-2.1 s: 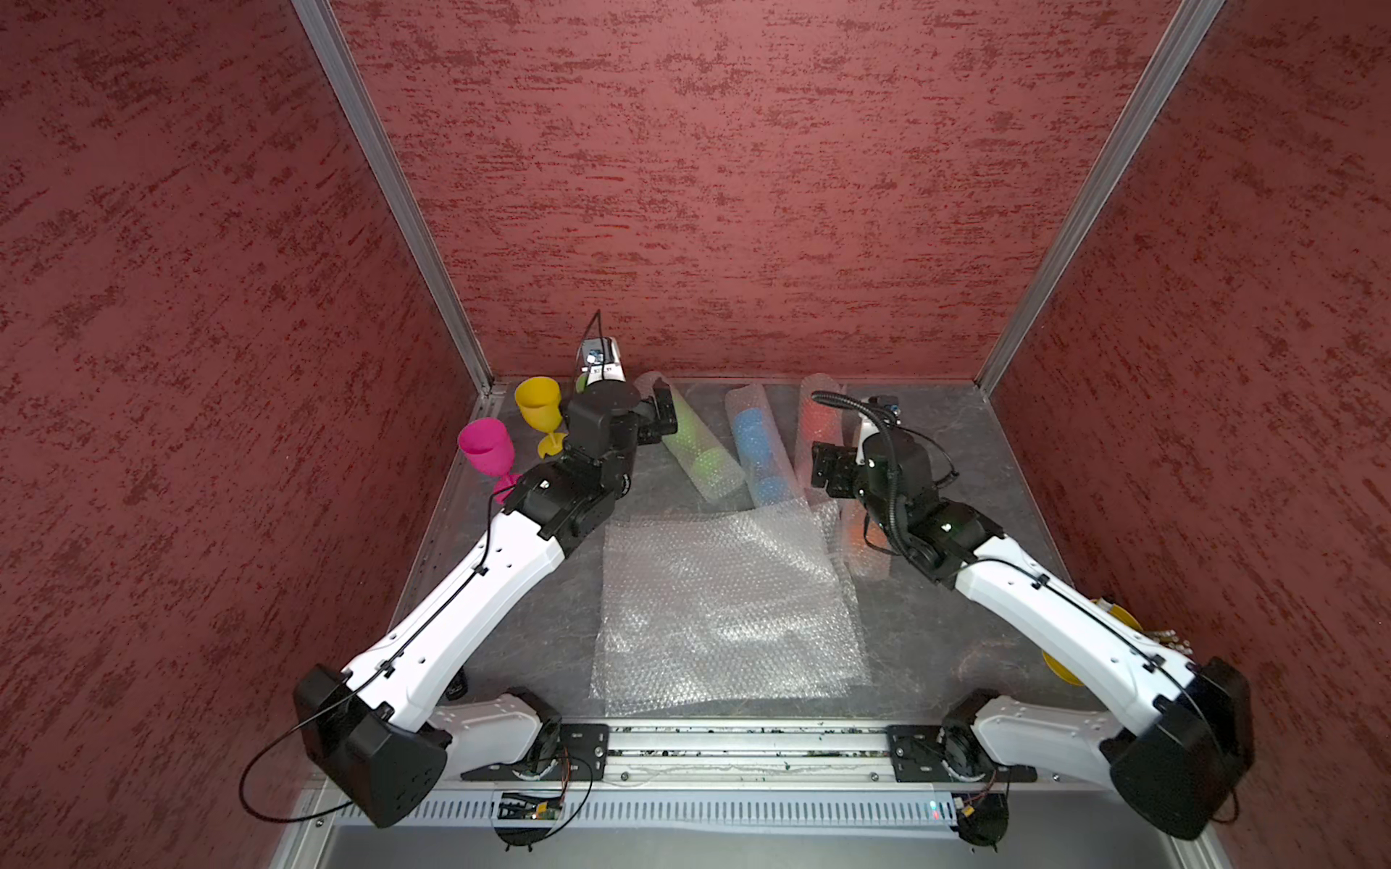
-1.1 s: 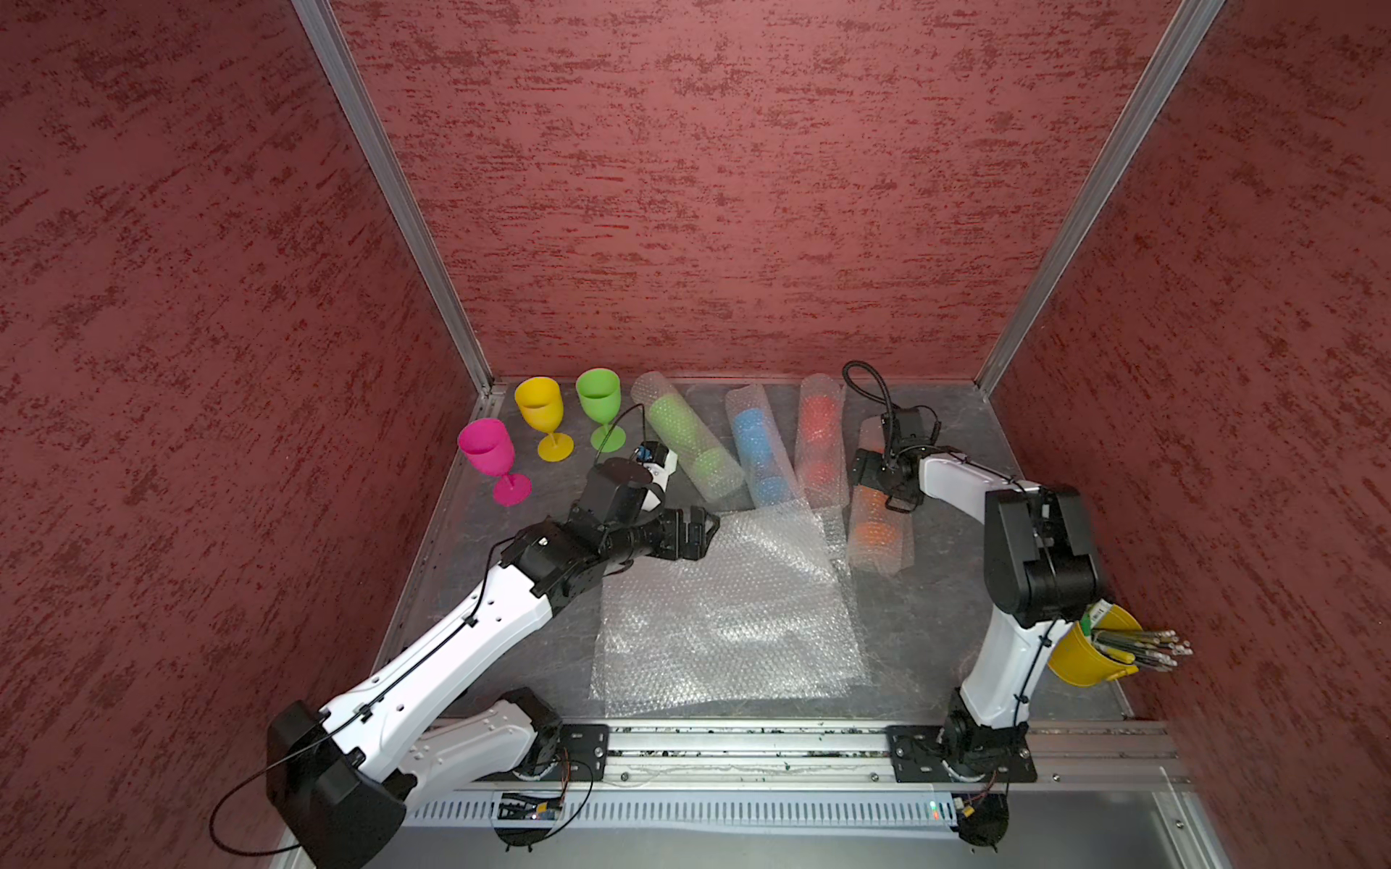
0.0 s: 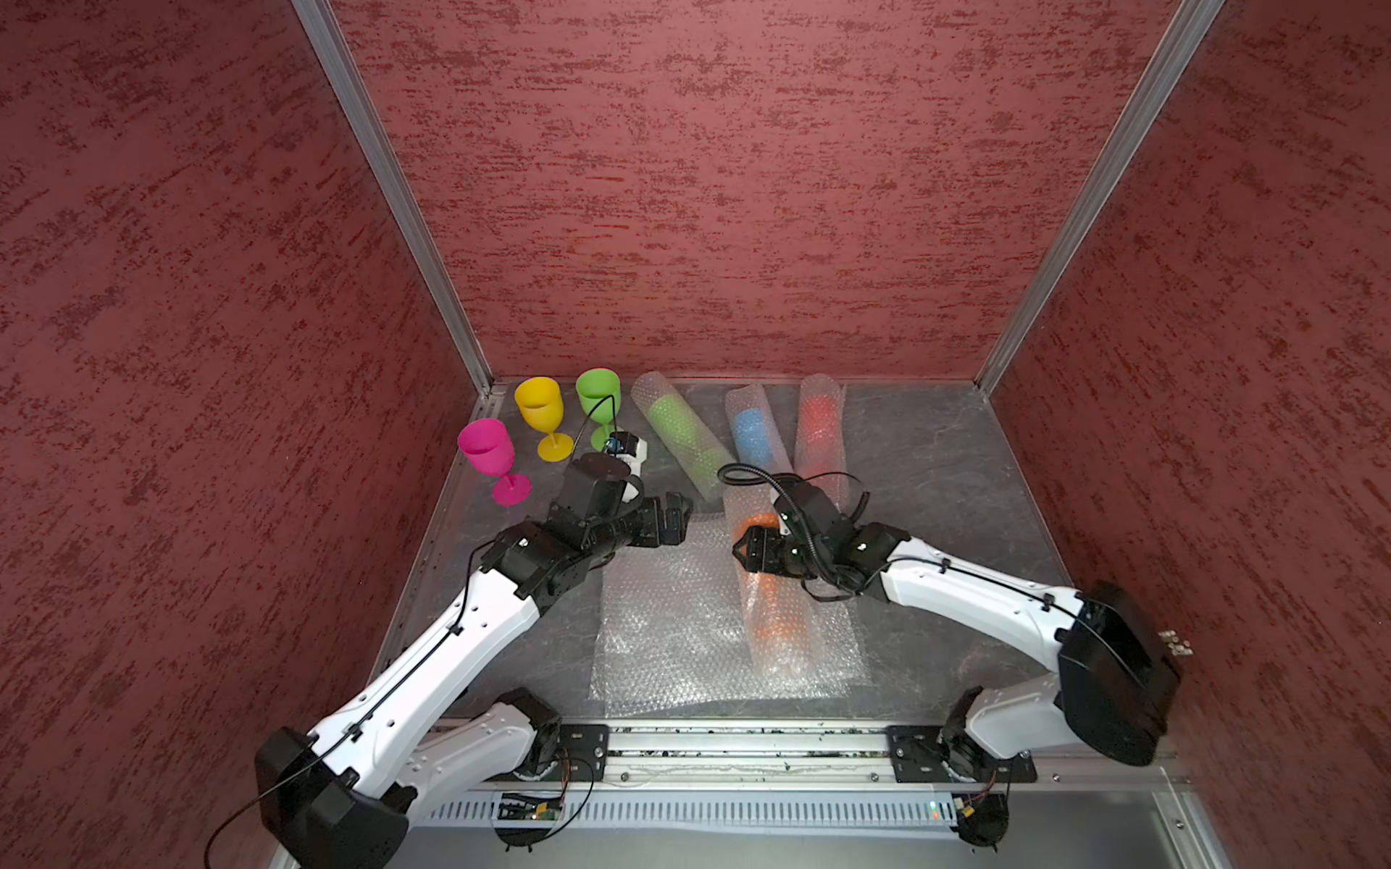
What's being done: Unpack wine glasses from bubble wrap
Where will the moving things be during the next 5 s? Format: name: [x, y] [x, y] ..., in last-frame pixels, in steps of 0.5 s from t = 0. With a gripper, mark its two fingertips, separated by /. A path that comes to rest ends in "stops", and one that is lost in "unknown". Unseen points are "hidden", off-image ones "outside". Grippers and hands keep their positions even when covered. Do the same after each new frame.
orange wine glass: [767, 578] [743, 604] [712, 595] stops
bubble wrap sheet of the orange glass: [772, 578] [745, 602] [716, 600] stops
robot's left gripper: [636, 503]/[691, 505] [637, 503]/[691, 505] [636, 508]/[690, 506] [643, 568]/[691, 553] [651, 581]/[700, 569] [651, 582]/[699, 569] [655, 591]/[704, 578] [679, 620]/[723, 612] [683, 621]/[723, 614] [684, 619]/[722, 612] [681, 621]/[712, 612]
robot's right gripper: [736, 548]/[771, 553] [709, 562]/[756, 570] [718, 551]/[748, 551] [730, 578]/[744, 575] [729, 589]/[747, 585] [734, 596]/[750, 591] [740, 598]/[741, 598] [727, 600]/[728, 600] [731, 592]/[746, 585] [719, 592]/[738, 583] [734, 574]/[735, 574]

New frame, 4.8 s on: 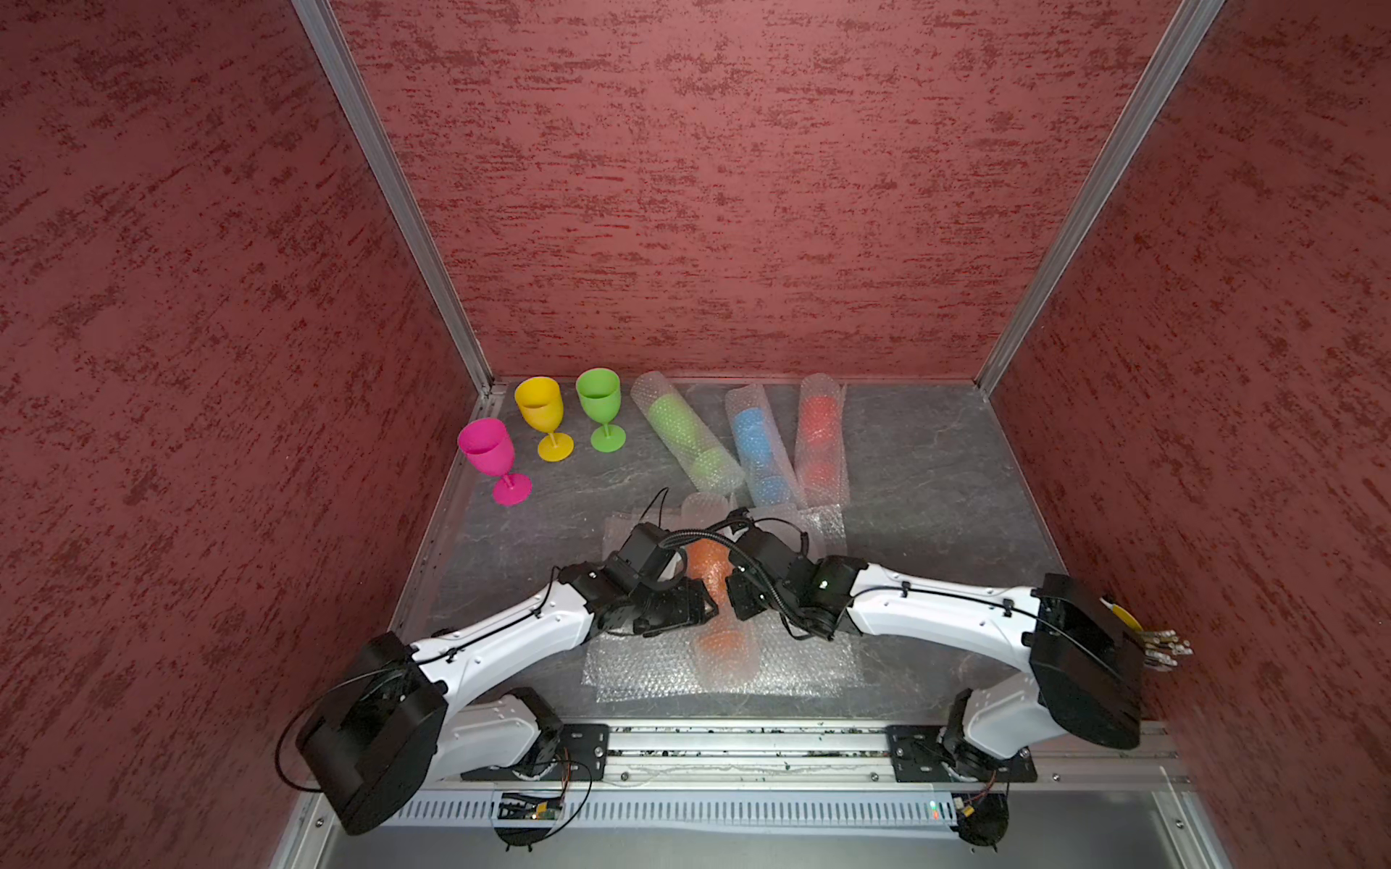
bubble wrap sheet of the orange glass: [717, 593] [717, 591] [715, 587] [715, 579] [717, 566] [727, 570] [737, 573] [745, 576] [755, 581] [745, 586] [724, 595]
robot's left gripper: [683, 620]/[717, 612] [675, 614]/[710, 604] [693, 603]/[723, 595] [702, 591]/[707, 589] [690, 579]/[691, 578] [700, 586]/[701, 586] [709, 590]/[713, 589] [667, 573]/[697, 562] [756, 573]/[785, 570] [690, 568]/[720, 559] [602, 569]/[639, 550]
robot's right gripper: [731, 579]/[735, 577] [733, 576]/[734, 575] [724, 574]/[725, 574] [730, 570]/[731, 570] [761, 540]/[762, 540] [795, 556]/[796, 556] [813, 574]/[814, 574] [814, 578]/[815, 578] [810, 575]/[811, 576] [816, 577]/[816, 577] [806, 578]/[842, 582]

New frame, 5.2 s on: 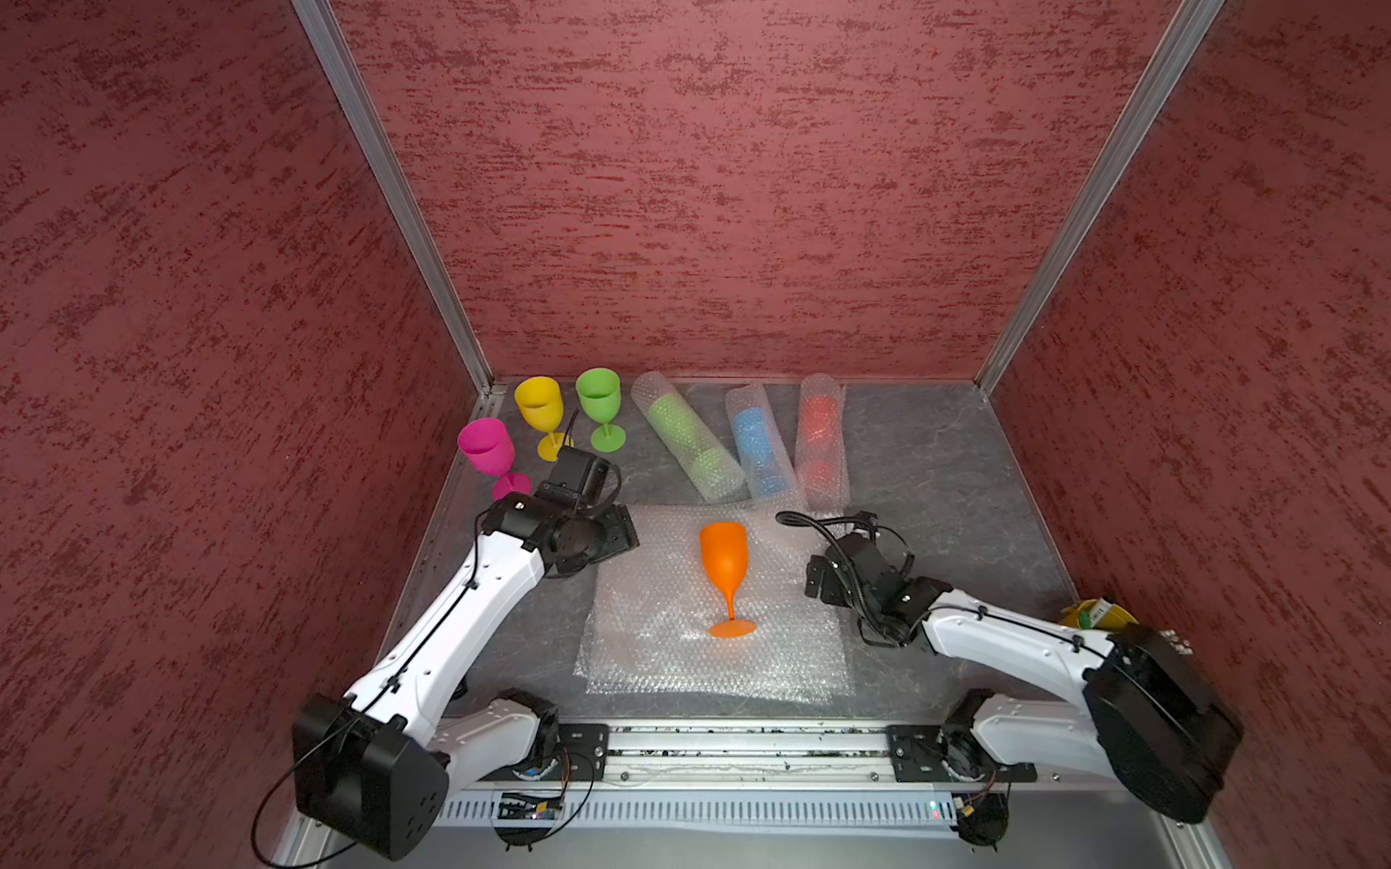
orange wine glass: [726, 571] [726, 572] [738, 574] [741, 576] [741, 576] [741, 576] [733, 571] [702, 544] [666, 503] [631, 462] hidden
robot's left gripper: [591, 554]/[633, 536] [619, 552]/[661, 543] [630, 556]/[685, 543] [690, 548]/[744, 539] [711, 556]/[761, 542] [714, 556]/[758, 544] [713, 550]/[751, 539] [670, 504]/[713, 500] [606, 453]/[645, 448] [603, 404]/[642, 400] [572, 403]/[609, 398]
robot's right gripper: [808, 569]/[858, 576] [817, 576]/[832, 577] [836, 568]/[845, 568] [818, 527]/[870, 535] [823, 535]/[875, 544] [825, 531]/[876, 541] [832, 530]/[882, 539] [836, 529]/[888, 537] [836, 521]/[888, 529] [830, 515]/[880, 522] [825, 516]/[876, 521]

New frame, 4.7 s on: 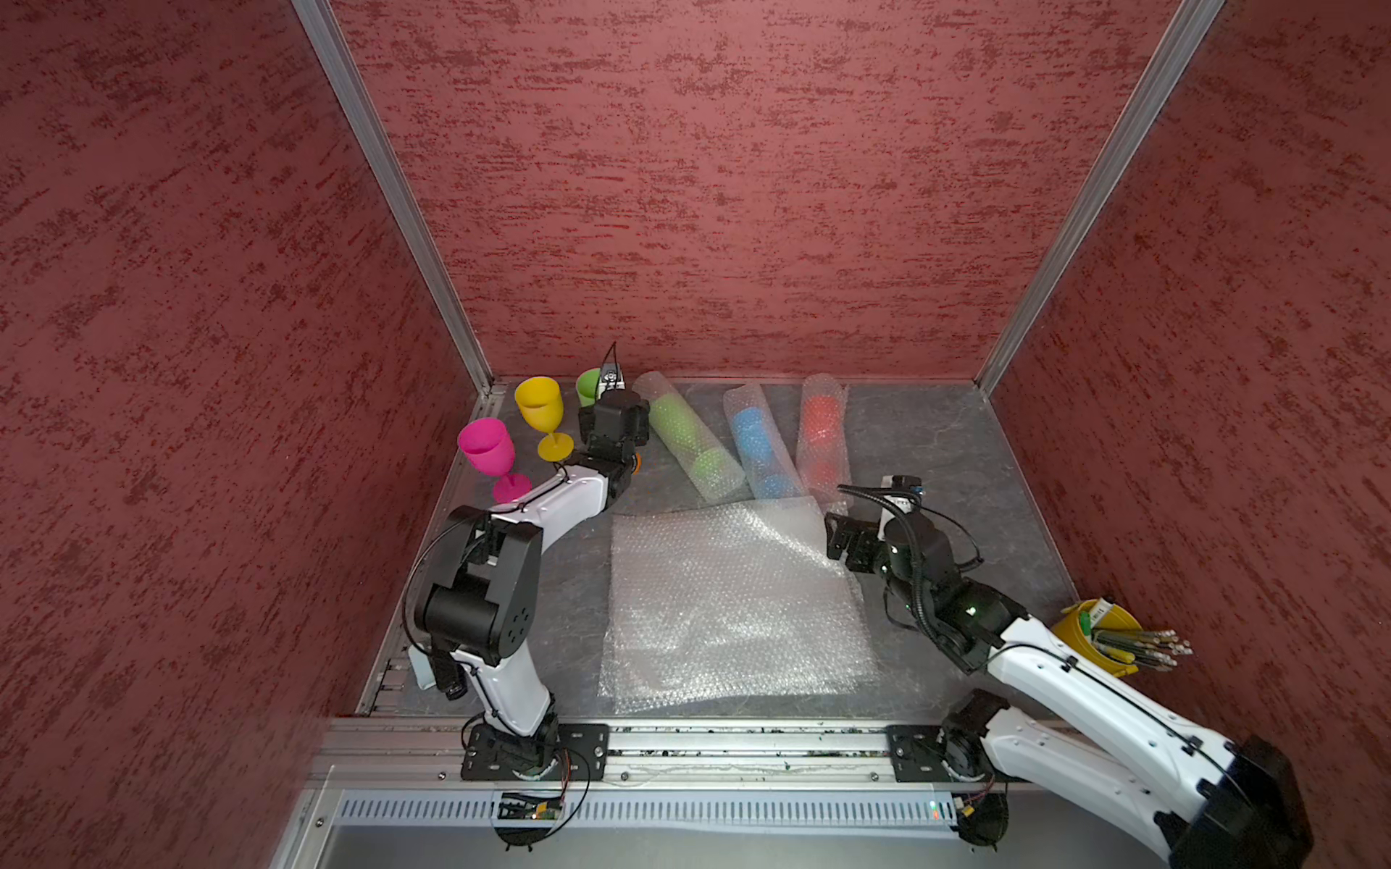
orange wine glass: [617, 445] hidden hidden hidden hidden [576, 441] stops
red wine glass: [819, 439] [819, 439] [819, 439] [819, 439] [819, 439] [820, 440] [832, 426] [874, 365] [800, 534] [740, 559] [712, 568]
bubble wrap sheet of the red glass: [822, 441] [822, 441] [822, 441] [822, 441] [822, 441] [823, 442] [836, 429] [874, 378] [804, 550] [742, 569] [711, 577]
robot's left gripper: [593, 406]/[631, 404] [560, 408]/[598, 401] [547, 418]/[597, 406] [519, 407]/[571, 386] [624, 432]/[687, 426] [668, 515]/[724, 530] [673, 520]/[728, 532] [664, 515]/[720, 523] [655, 513]/[712, 520] [646, 519]/[701, 523] [648, 528]/[700, 523]
robot's right gripper: [827, 517]/[878, 523] [825, 516]/[875, 521] [824, 514]/[875, 520] [830, 503]/[882, 509] [823, 450]/[878, 459] [818, 407]/[863, 417] [805, 420]/[840, 424] [853, 342]/[894, 348] [765, 508]/[801, 510] [729, 534]/[773, 539] [734, 520]/[766, 519]

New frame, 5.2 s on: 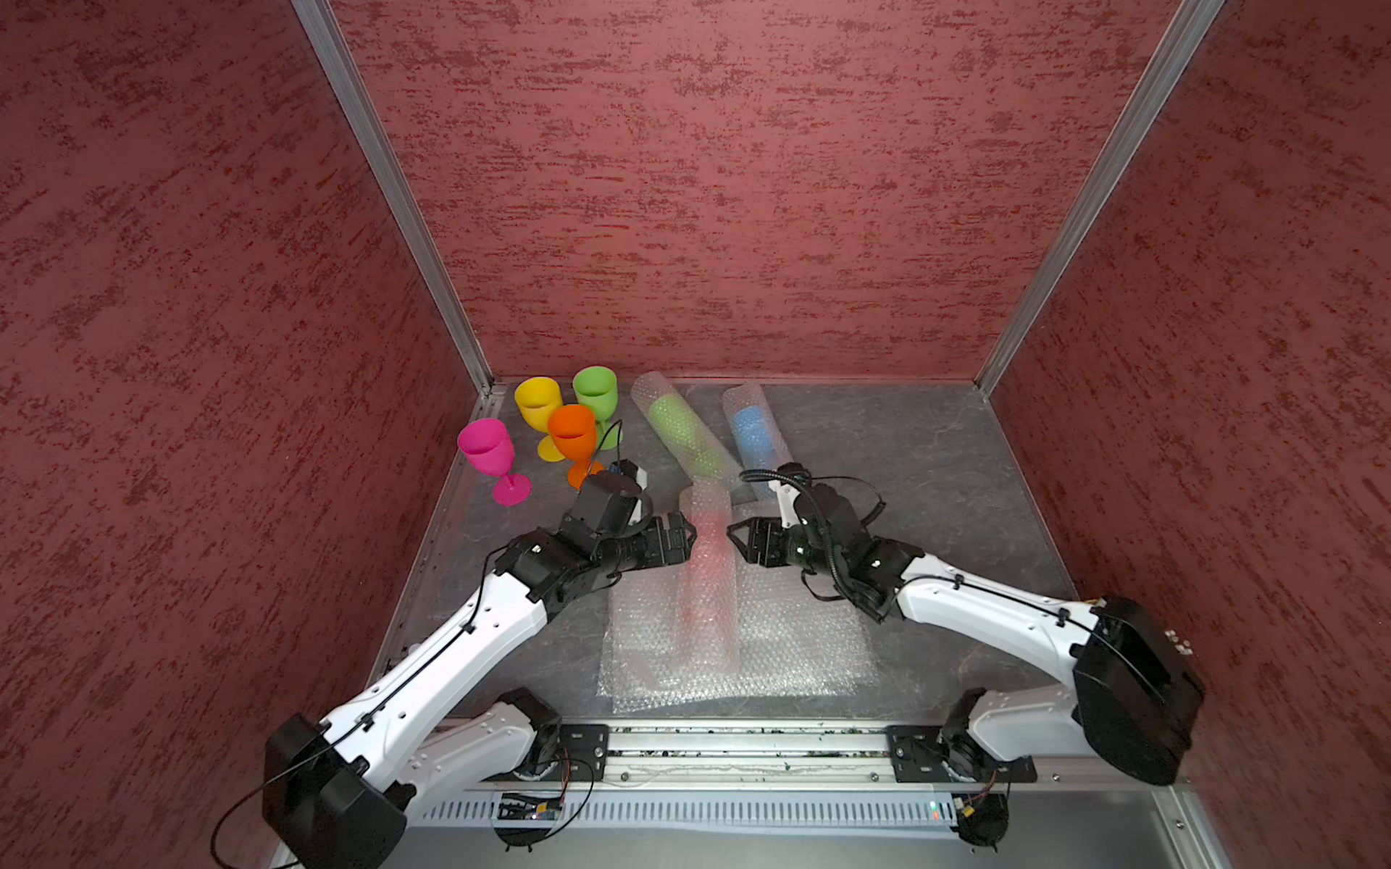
bubble wrap sheet of the red glass: [706, 578] [709, 580] [724, 578] [729, 576] [730, 576] [735, 574] [739, 572] [737, 565] [742, 564] [750, 573] [754, 584]
robot's left gripper: [642, 541]/[694, 532] [624, 549]/[675, 534] [664, 574]/[712, 564] [689, 579]/[731, 571] [706, 571]/[733, 566] [721, 570]/[732, 568] [731, 564]/[733, 563] [724, 559]/[726, 559] [702, 571]/[703, 570] [701, 583]/[703, 583] [669, 583]/[703, 579]
robot's right gripper: [727, 532]/[756, 530] [677, 557]/[711, 551] [714, 558]/[739, 553] [738, 555]/[739, 555] [747, 555]/[748, 555] [743, 553]/[747, 553] [736, 550]/[757, 545] [768, 535]/[769, 535] [801, 538]/[802, 538] [809, 551]/[810, 551] [810, 557]/[811, 557]

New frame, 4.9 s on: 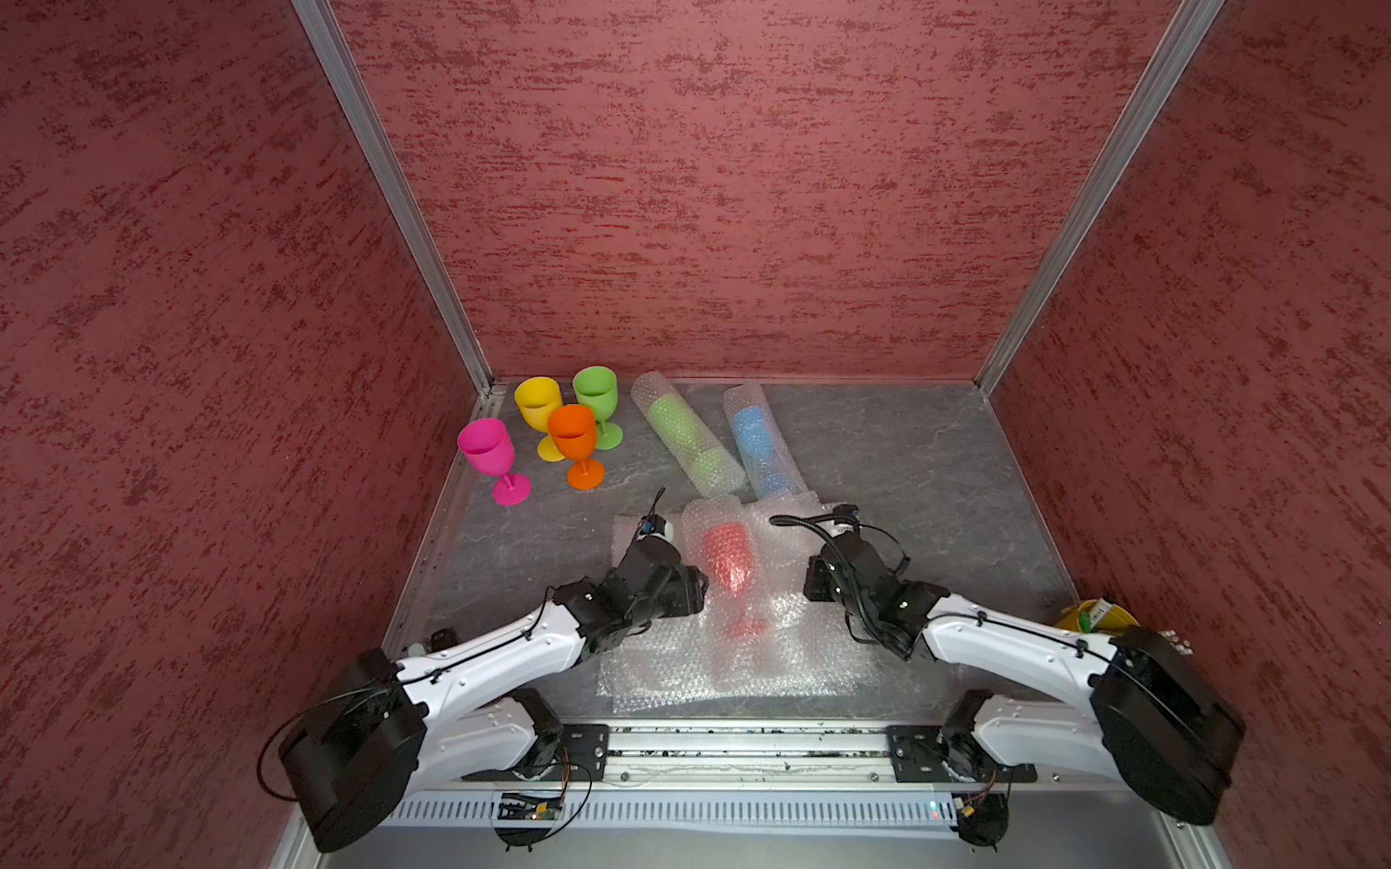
robot's left gripper: [672, 585]/[706, 581] [668, 570]/[705, 567] [740, 574]/[776, 584] [723, 581]/[758, 586] [619, 578]/[659, 566] [659, 575]/[699, 576] [634, 609]/[671, 597] [634, 573]/[676, 560] [641, 542]/[692, 535] [728, 539]/[778, 534] [731, 552]/[776, 550]
robot's right gripper: [811, 560]/[812, 560] [816, 550]/[818, 551] [821, 557]/[822, 557] [830, 561]/[831, 561] [829, 559]/[848, 566] [819, 537]/[831, 540] [818, 561]/[829, 564] [820, 520]/[849, 528] [770, 522]/[812, 522] [817, 514]/[864, 524] [830, 526]/[877, 537]

